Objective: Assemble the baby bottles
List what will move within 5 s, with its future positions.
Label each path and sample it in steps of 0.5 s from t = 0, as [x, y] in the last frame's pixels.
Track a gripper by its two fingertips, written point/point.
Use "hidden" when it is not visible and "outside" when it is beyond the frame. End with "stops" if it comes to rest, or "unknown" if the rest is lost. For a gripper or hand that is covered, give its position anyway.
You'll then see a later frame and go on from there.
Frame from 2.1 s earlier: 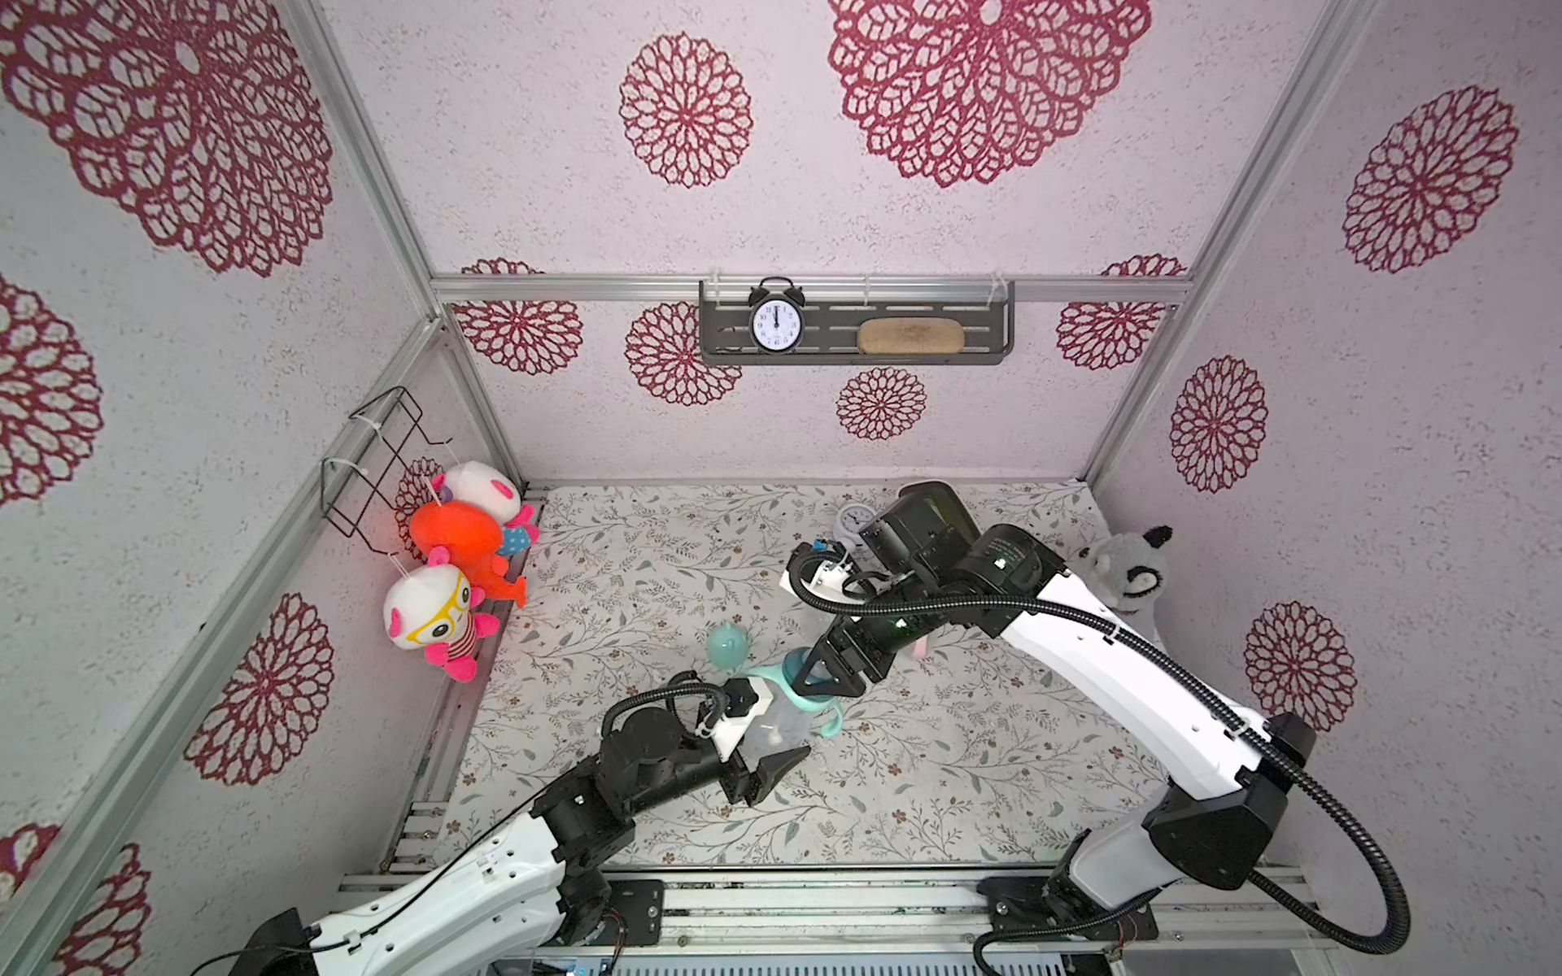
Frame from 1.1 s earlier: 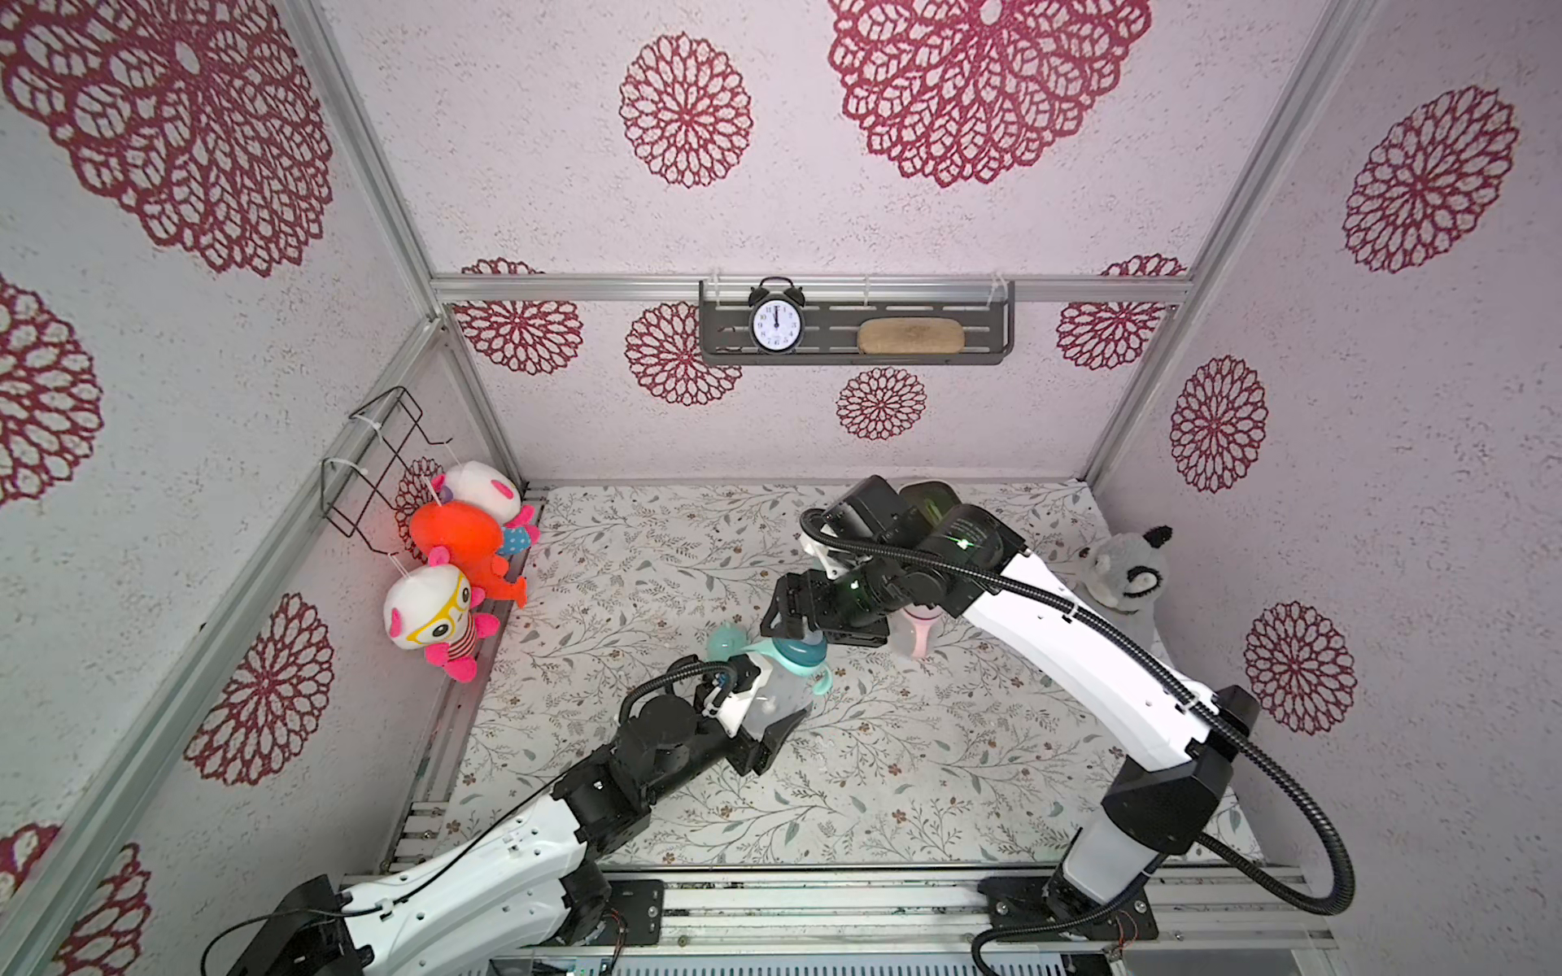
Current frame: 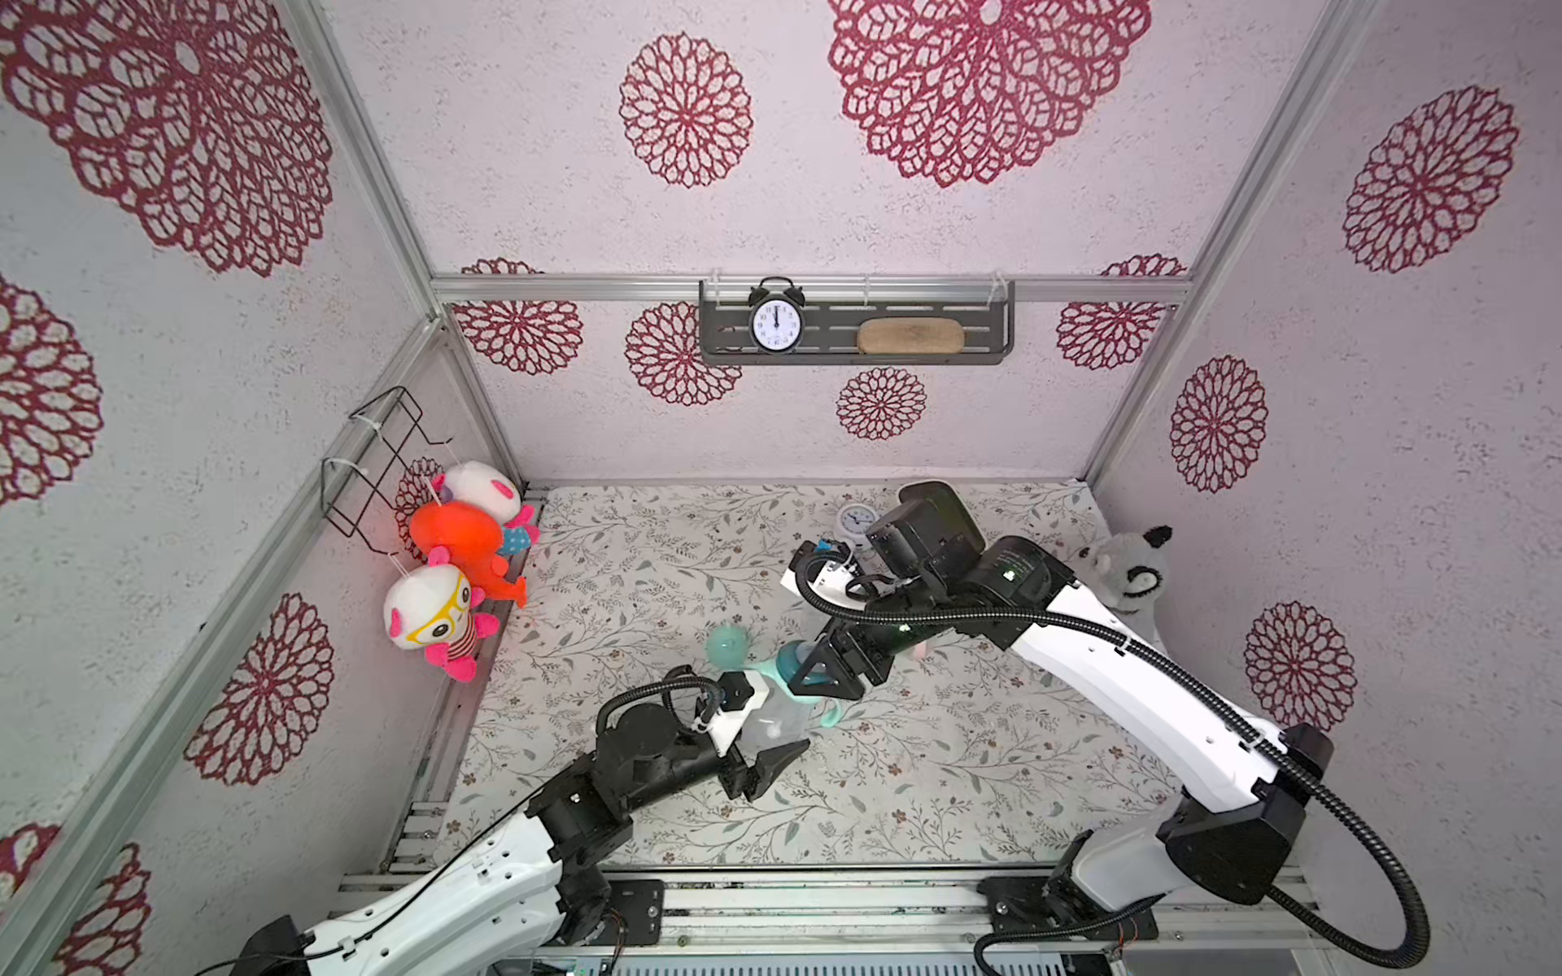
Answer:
clear baby bottle with teal handles: [783, 700] [788, 697] [792, 694] [788, 690] [783, 689] [787, 692] [801, 685] [839, 677] [865, 678] stops
robot's left gripper: [775, 693]/[807, 744] [773, 688]/[807, 737] [771, 681]/[808, 725] [776, 678]/[813, 724] [776, 682]/[809, 730] [786, 692]/[816, 741] [780, 686]/[817, 743] [716, 648]/[775, 676] [673, 640]/[737, 651] stops
robot's right gripper: [793, 689]/[811, 655] [793, 681]/[816, 656] [781, 647]/[820, 653] [793, 656]/[842, 635] [797, 695]/[828, 652] [784, 690]/[810, 645] [784, 679]/[805, 648] [830, 677]/[865, 655] [843, 673]/[880, 653] [839, 675]/[878, 654] [832, 666]/[886, 636]

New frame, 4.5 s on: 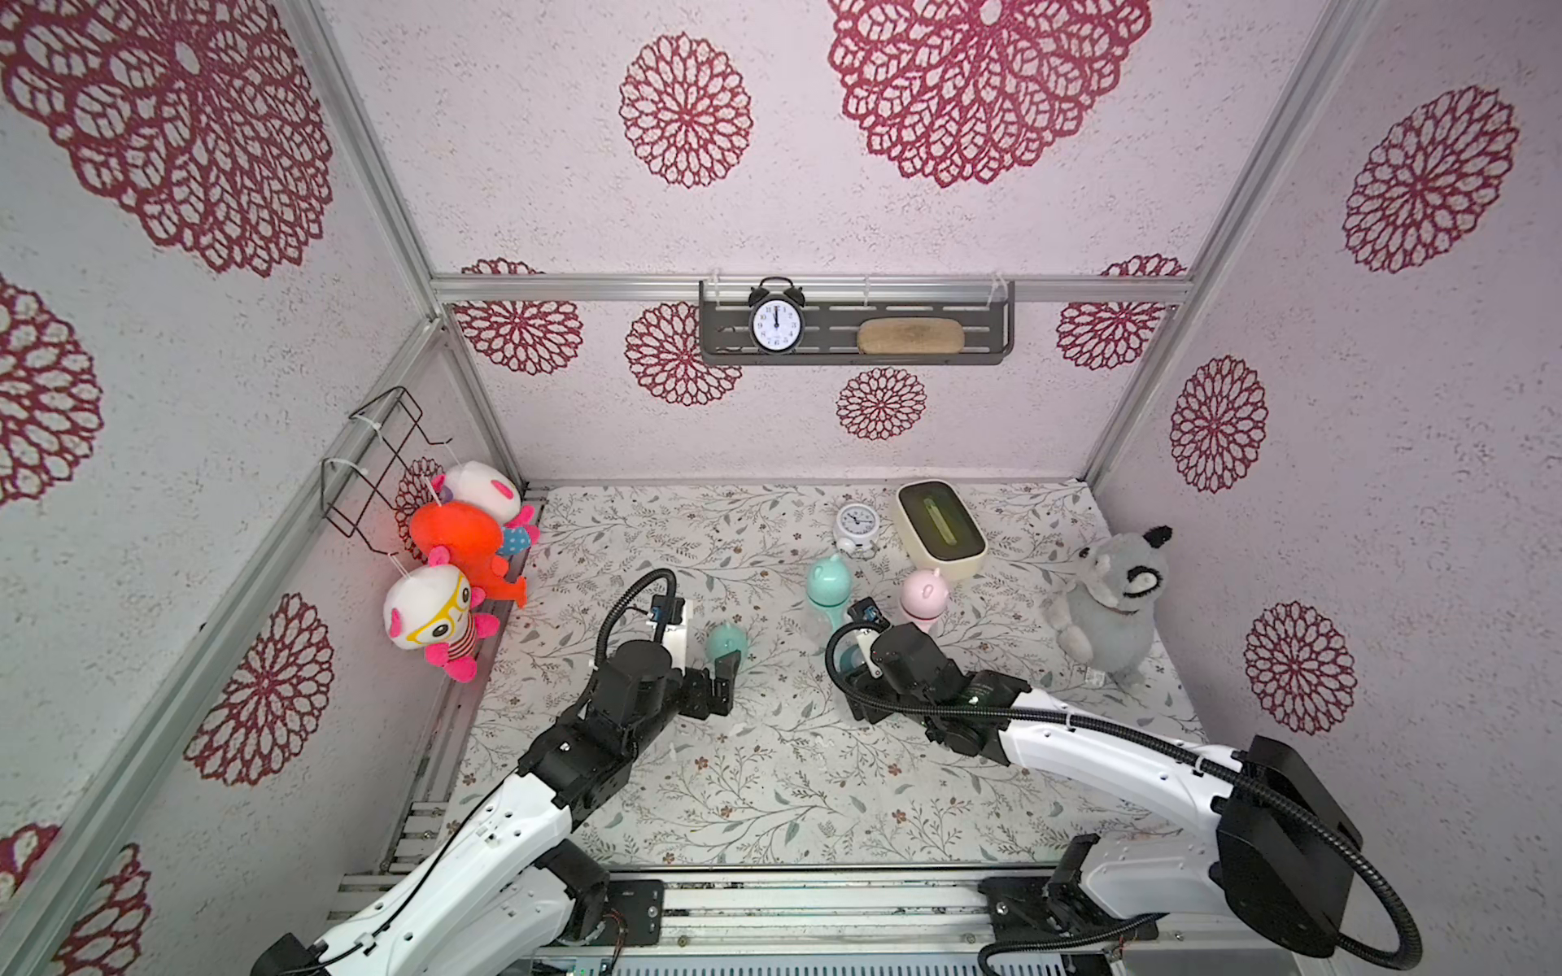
teal dome bottle cap: [727, 644] [727, 644] [727, 644] [727, 644] hidden hidden hidden [764, 595] [805, 621] [857, 654] [857, 654]
robot's left gripper: [674, 644]/[738, 656] [673, 645]/[736, 656] [627, 640]/[692, 631] [579, 657]/[643, 629] [586, 660]/[649, 633] [589, 659]/[651, 633] [592, 658]/[654, 632] [612, 662]/[671, 639] [664, 652]/[723, 644] stops
robot's right gripper: [839, 675]/[878, 654] [832, 666]/[886, 636] [769, 630]/[820, 591] [716, 651]/[758, 617] [699, 653]/[739, 625] [703, 653]/[738, 630] [708, 647]/[738, 626] [732, 617]/[767, 591] [831, 633]/[870, 607] [852, 662]/[889, 638] [852, 662]/[887, 640]

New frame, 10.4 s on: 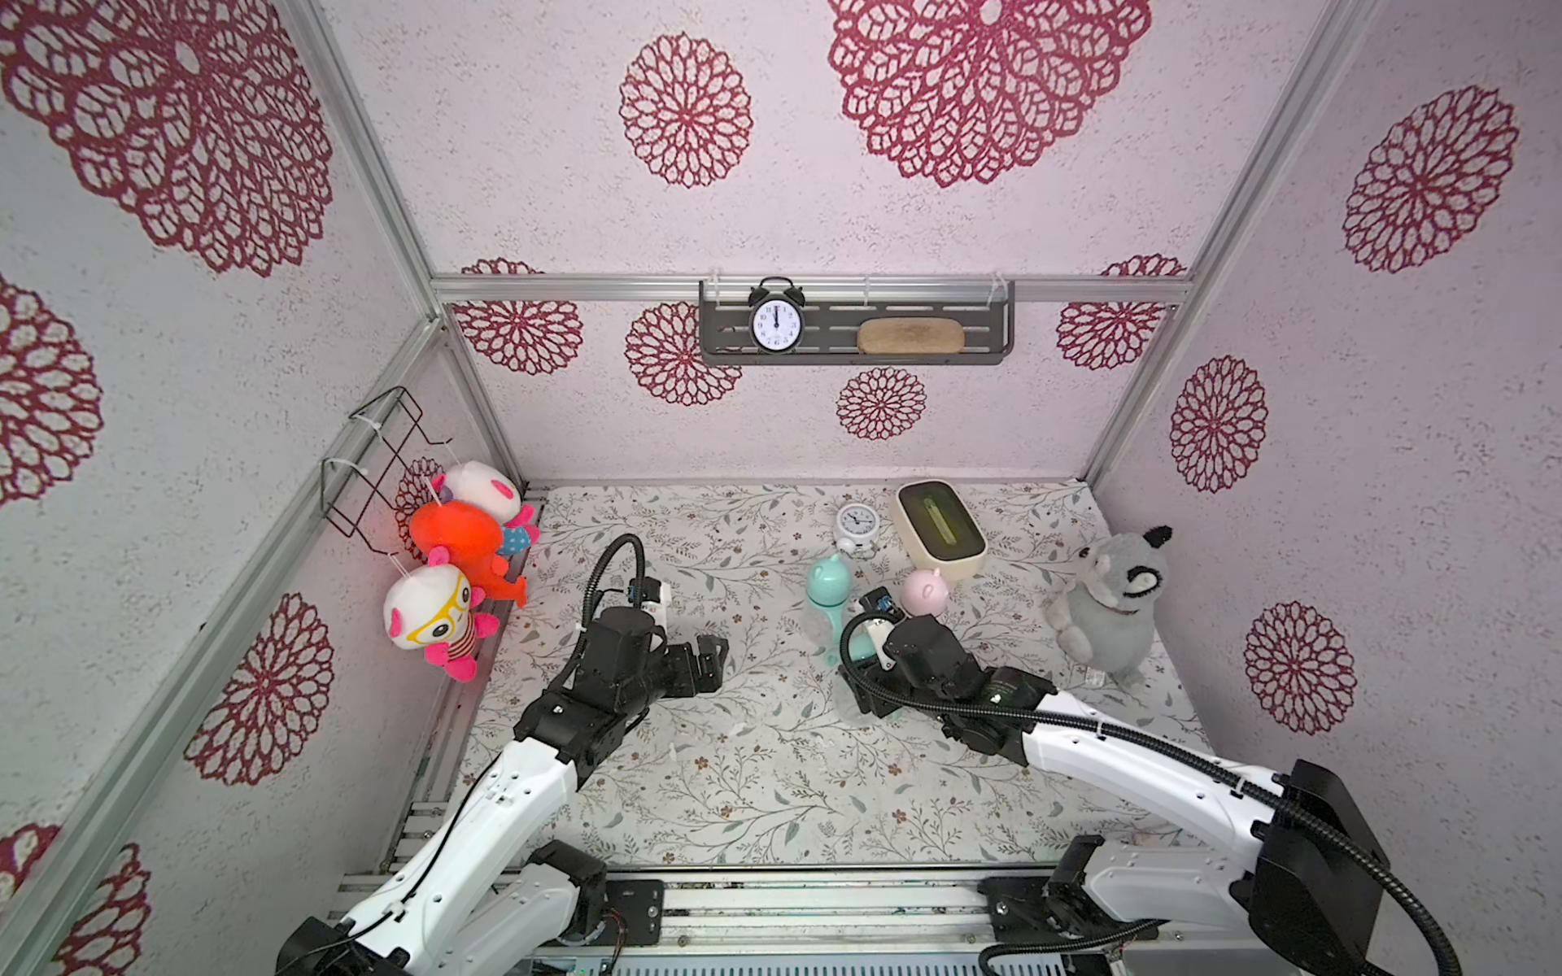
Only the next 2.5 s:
robot's left gripper: [668, 650]/[727, 646] [668, 649]/[726, 645] [666, 651]/[725, 647] [663, 650]/[723, 645] [613, 606]/[680, 601] [569, 624]/[632, 618]
robot's right gripper: [843, 671]/[881, 651] [845, 671]/[886, 651] [848, 680]/[890, 658] [843, 682]/[894, 653] [885, 657]/[945, 632] [998, 639]/[1066, 647]

